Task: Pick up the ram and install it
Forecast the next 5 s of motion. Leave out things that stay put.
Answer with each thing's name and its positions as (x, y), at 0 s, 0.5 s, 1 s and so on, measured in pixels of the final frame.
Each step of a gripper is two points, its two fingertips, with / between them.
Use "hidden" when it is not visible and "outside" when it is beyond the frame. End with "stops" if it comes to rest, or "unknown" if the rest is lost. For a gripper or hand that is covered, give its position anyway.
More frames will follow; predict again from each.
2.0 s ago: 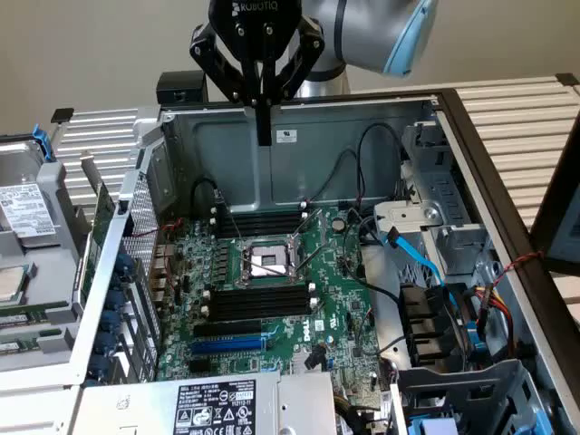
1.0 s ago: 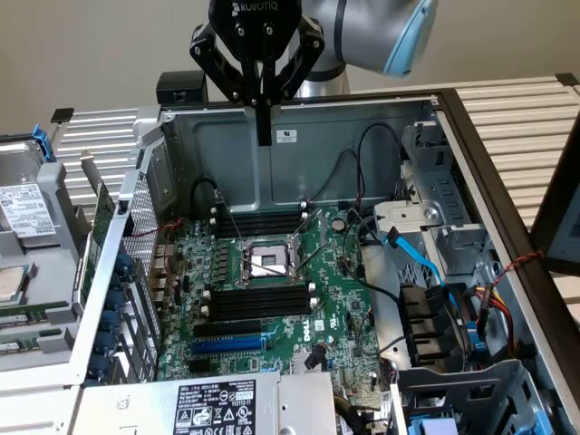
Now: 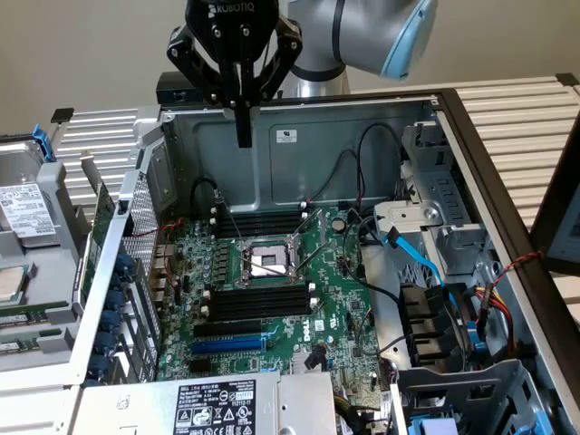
black Robotiq gripper: (242, 148)/(249, 148) (221, 149)/(228, 149) (199, 151)/(206, 150) (178, 152)/(185, 151) (156, 154)/(163, 153) (133, 156)/(140, 155) (111, 159)/(118, 158) (89, 163)/(96, 162) (67, 168)/(74, 167) (46, 173)/(53, 172) (25, 178)/(33, 177)

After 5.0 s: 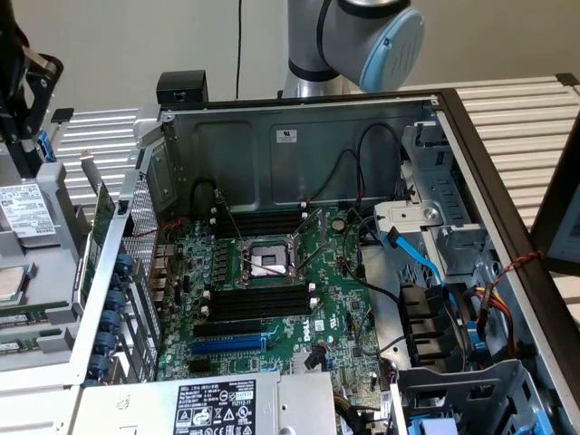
black Robotiq gripper: (25, 178)/(33, 177) (11, 181)/(18, 179) (0, 183)/(6, 181) outside outside outside outside outside outside outside outside

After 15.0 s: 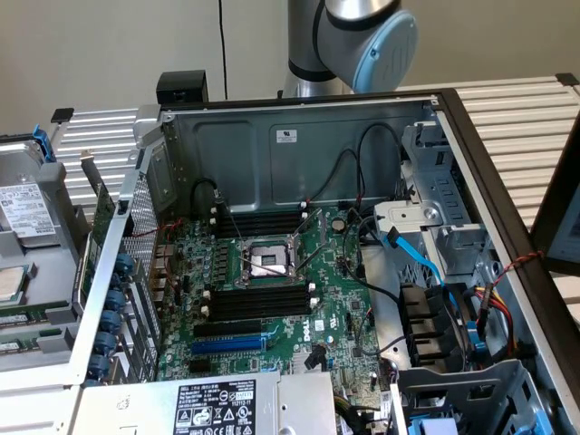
black Robotiq gripper: outside outside outside outside outside outside outside outside (4, 268)/(0, 290) (8, 273)/(3, 296) (11, 278)/(5, 302)

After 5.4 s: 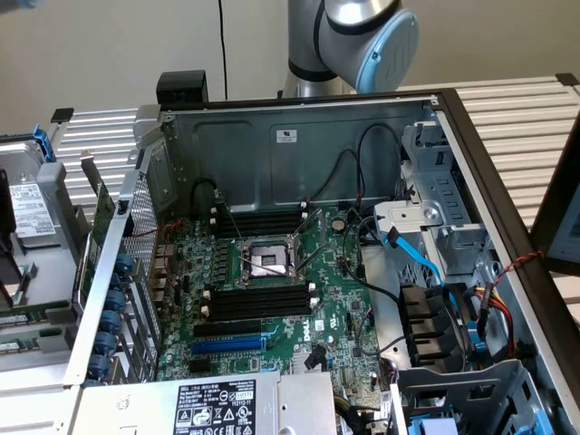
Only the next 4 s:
black Robotiq gripper: (14, 283)/(6, 307) (16, 291)/(9, 316) (18, 300)/(11, 324) (21, 308)/(13, 333) (24, 315)/(16, 340) (26, 320)/(19, 345) (28, 322)/(20, 348) (29, 325)/(21, 350) (30, 327)/(22, 352)

